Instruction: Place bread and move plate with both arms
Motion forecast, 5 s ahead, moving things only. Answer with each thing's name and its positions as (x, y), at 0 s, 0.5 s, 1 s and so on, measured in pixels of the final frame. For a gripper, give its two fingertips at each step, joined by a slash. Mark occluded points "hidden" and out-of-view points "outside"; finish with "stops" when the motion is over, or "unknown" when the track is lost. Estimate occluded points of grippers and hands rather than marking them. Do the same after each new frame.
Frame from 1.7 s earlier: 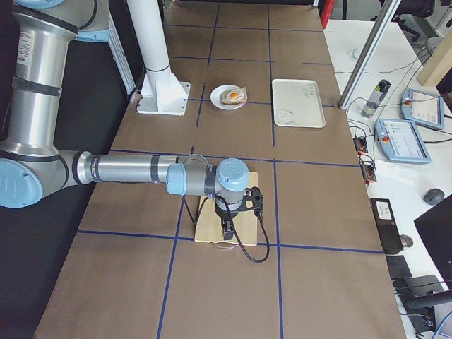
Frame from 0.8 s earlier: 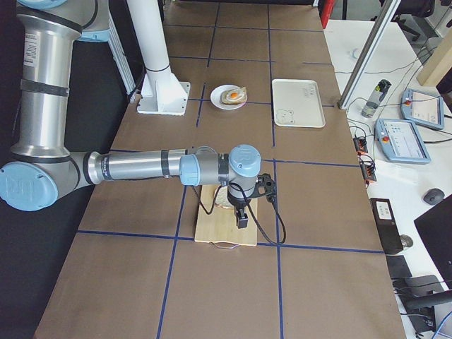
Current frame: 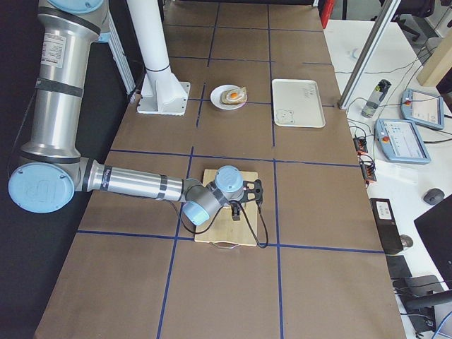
robot's right gripper: (237, 194)/(238, 215) (231, 195)/(232, 213) (226, 195)/(227, 212) (226, 197)/(227, 207) (226, 201)/(226, 204) (227, 201)/(227, 202) (227, 192)/(227, 193) (235, 167)/(235, 167) (251, 123)/(251, 124) (246, 95)/(246, 95) (235, 86)/(235, 87)

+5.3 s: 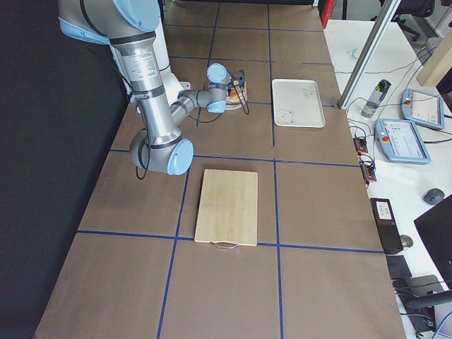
robot's left gripper: outside outside outside/(246, 0) outside/(246, 0) outside outside outside outside (267, 2)/(262, 7) (262, 21)/(260, 25) (252, 42)/(251, 44)
robot's right gripper: (231, 87)/(231, 87) (231, 91)/(231, 92) (232, 94)/(232, 95) (232, 94)/(232, 96) (237, 90)/(237, 104) (253, 104)/(254, 119) (262, 133)/(269, 149) (255, 172)/(266, 191) (233, 205)/(241, 228) (226, 212)/(232, 235) (226, 212)/(231, 235)

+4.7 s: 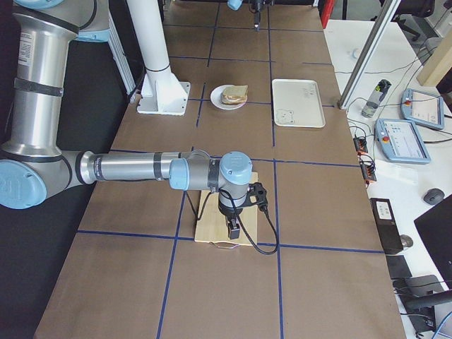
plain bread slice: (235, 93) (235, 93) (235, 93) (235, 93) (235, 93) (235, 93) (235, 93) (236, 93) (235, 90) (241, 86) (260, 83)
white round plate: (228, 97) (228, 97) (228, 97) (228, 97) (228, 97) (228, 97) (228, 97) (229, 97) (229, 95) (236, 91) (257, 88)
bread slice with fried egg: (234, 96) (234, 96) (234, 96) (234, 96) (234, 96) (234, 96) (234, 96) (235, 97) (235, 95) (241, 91) (261, 87)
robot's left gripper: (258, 32)/(256, 34) (248, 50)/(247, 50) (239, 64)/(239, 63) (230, 82)/(231, 79) (230, 86)/(231, 82) (230, 89)/(231, 86) (230, 90)/(231, 88) (230, 89)/(231, 89) (230, 88)/(230, 88) (231, 81)/(231, 81) (242, 75)/(242, 75)

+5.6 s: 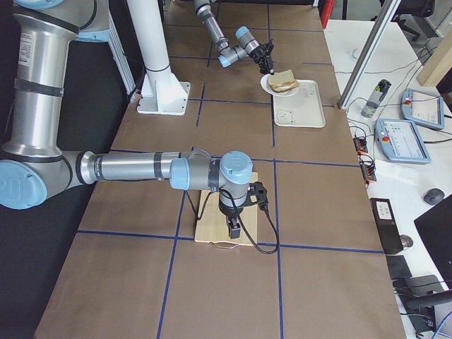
plain bread slice: (282, 79) (289, 85) (296, 90) (300, 94) stops
white round plate: (280, 84) (287, 90) (295, 96) (298, 99) stops
bread slice with fried egg: (284, 83) (291, 89) (298, 95) (301, 98) stops
robot's left gripper: (274, 79)/(274, 79) (291, 85)/(291, 84) (292, 91)/(292, 90) (289, 93)/(291, 92) (287, 85)/(295, 80) (283, 70)/(289, 69) (276, 45)/(277, 50) (263, 19)/(258, 27) (253, 0)/(249, 7) outside/(241, 2) outside/(240, 0)

